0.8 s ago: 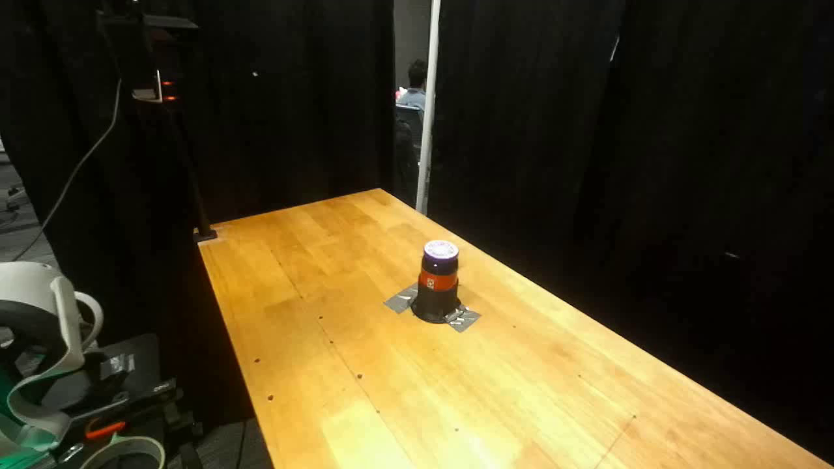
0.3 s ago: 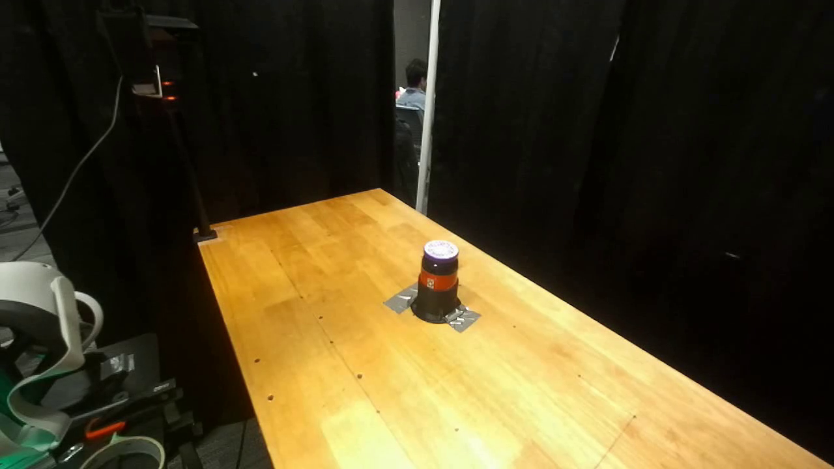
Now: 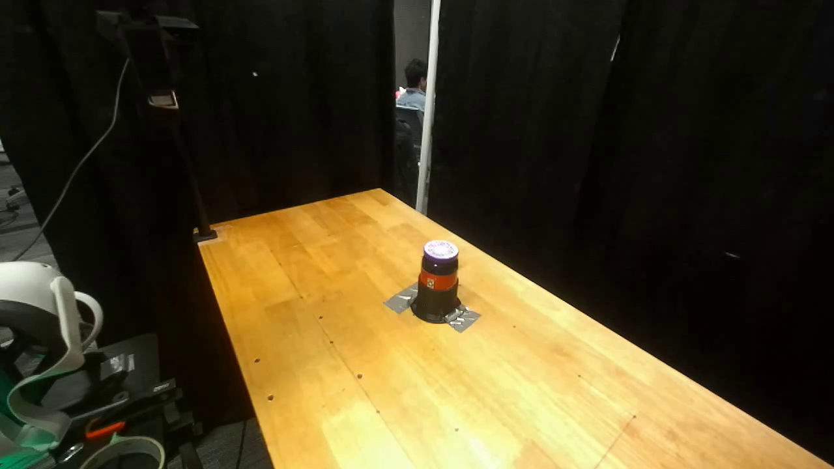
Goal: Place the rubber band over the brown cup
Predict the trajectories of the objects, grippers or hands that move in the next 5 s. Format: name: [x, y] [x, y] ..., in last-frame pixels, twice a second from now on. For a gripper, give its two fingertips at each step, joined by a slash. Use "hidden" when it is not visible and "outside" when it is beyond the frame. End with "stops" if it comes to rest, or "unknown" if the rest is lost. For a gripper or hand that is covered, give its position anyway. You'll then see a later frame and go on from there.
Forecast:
rubber band: [163, 102] [255, 133] [347, 165] [402, 191] [435, 217] [452, 238] [453, 249] [449, 250] [443, 251] [433, 256] [429, 264]
gripper: [176, 122]/[168, 93] [271, 175]/[240, 140] [368, 195]/[329, 170] [424, 214]/[384, 194] [461, 240]/[422, 221] [471, 259]/[433, 240] [469, 271]/[432, 251] [465, 274]/[428, 253] [461, 271]/[423, 251] [447, 278]/[409, 257] [444, 283]/[406, 262]

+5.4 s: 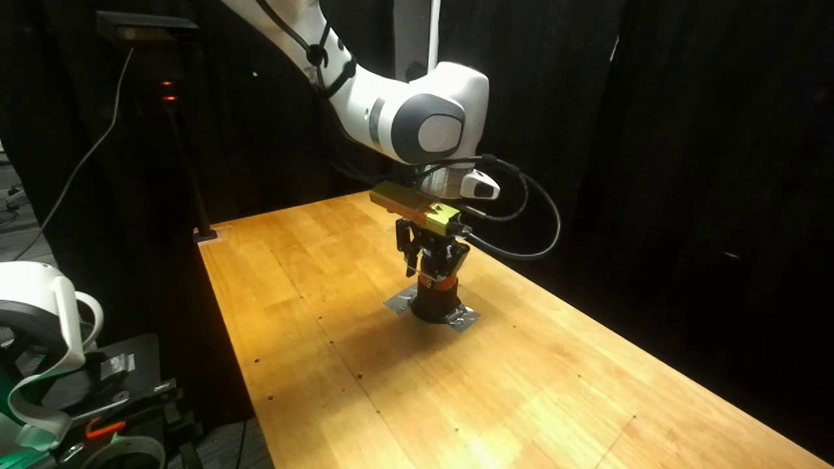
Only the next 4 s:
gripper: [434, 289]/[410, 275] [426, 290]/[418, 286] [423, 292]/[415, 288] [411, 282]/[402, 279] [416, 283]/[406, 281] [415, 280]/[405, 278] [432, 270]/[421, 267] [433, 294]/[420, 289] [399, 306]/[363, 292]

